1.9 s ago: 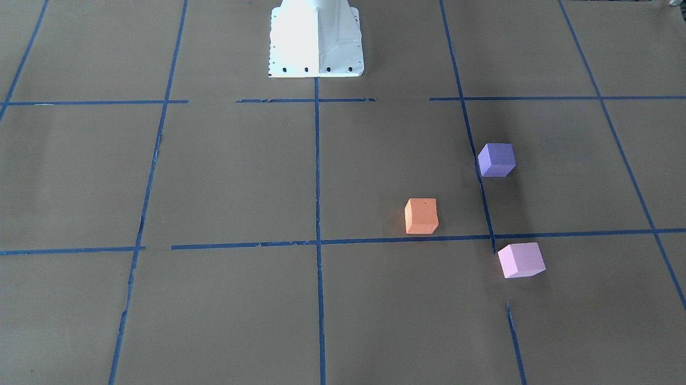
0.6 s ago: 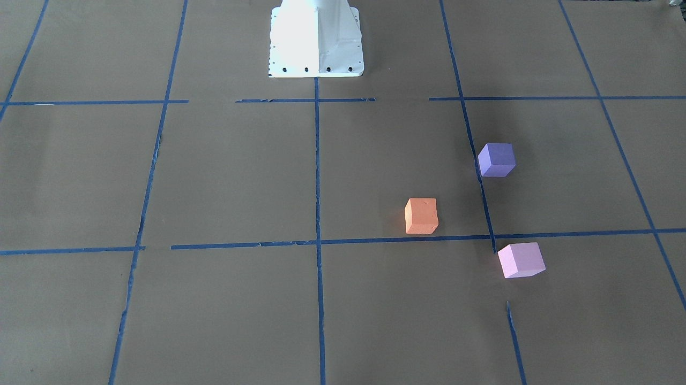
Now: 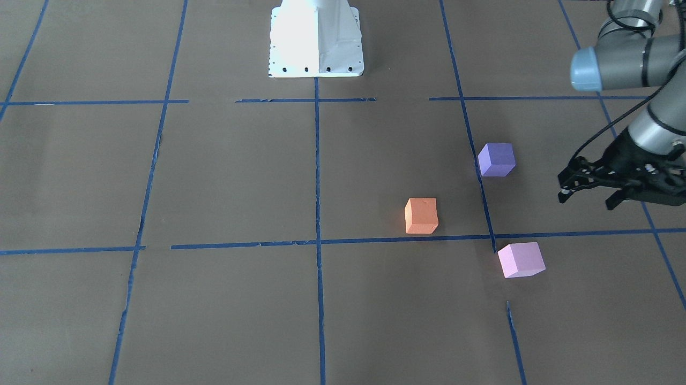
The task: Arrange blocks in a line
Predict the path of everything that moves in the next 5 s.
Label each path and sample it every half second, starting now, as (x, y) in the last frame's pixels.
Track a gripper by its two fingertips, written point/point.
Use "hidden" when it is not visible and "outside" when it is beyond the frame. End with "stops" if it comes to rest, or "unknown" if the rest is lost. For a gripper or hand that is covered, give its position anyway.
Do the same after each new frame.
orange block: (421, 216) (421, 216) (421, 216) (421, 216) (421, 216) (421, 216) (434, 214) (463, 209) (492, 204) (548, 194) (615, 182)
black robot gripper: (562, 200)/(610, 206) (487, 206)/(531, 213) (426, 209)/(467, 217) (401, 208)/(440, 216) (403, 211)/(439, 218) (405, 213)/(438, 218) (418, 210)/(451, 215) (447, 205)/(482, 209) (476, 200)/(512, 202) (532, 190)/(569, 190) (599, 179)/(635, 177)

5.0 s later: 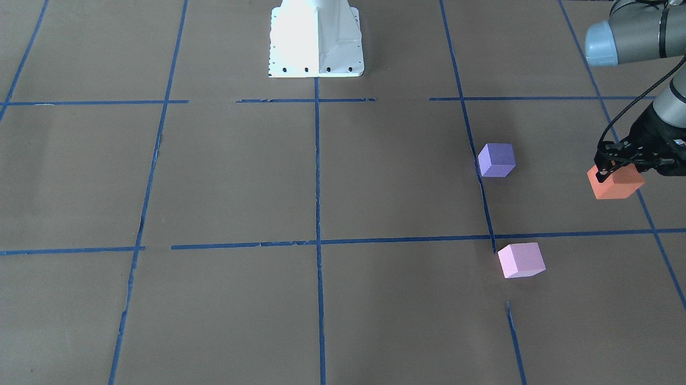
orange block: (615, 182) (585, 192) (558, 199) (539, 201) (521, 202) (507, 203) stops
black robot gripper: (599, 179)/(636, 176) (571, 190)/(605, 189) (546, 198)/(579, 197) (527, 200)/(560, 199) (508, 202)/(541, 200) (494, 203)/(528, 201) (494, 204)/(529, 202) (494, 204)/(530, 202) (494, 203)/(534, 202) (542, 197)/(587, 197) (593, 190)/(642, 192)

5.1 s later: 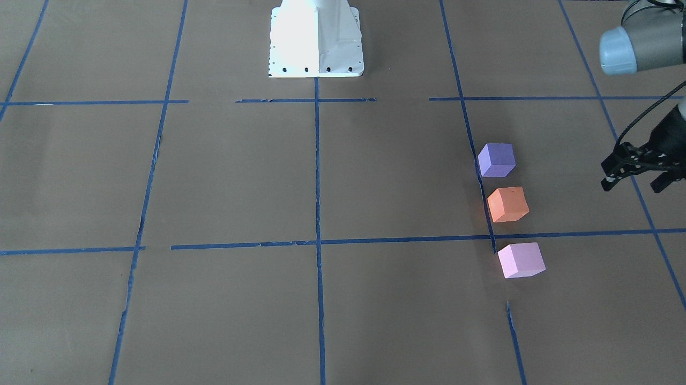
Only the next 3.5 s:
black robot gripper: (606, 188)/(656, 190) (664, 183)/(683, 186) outside outside outside outside outside outside

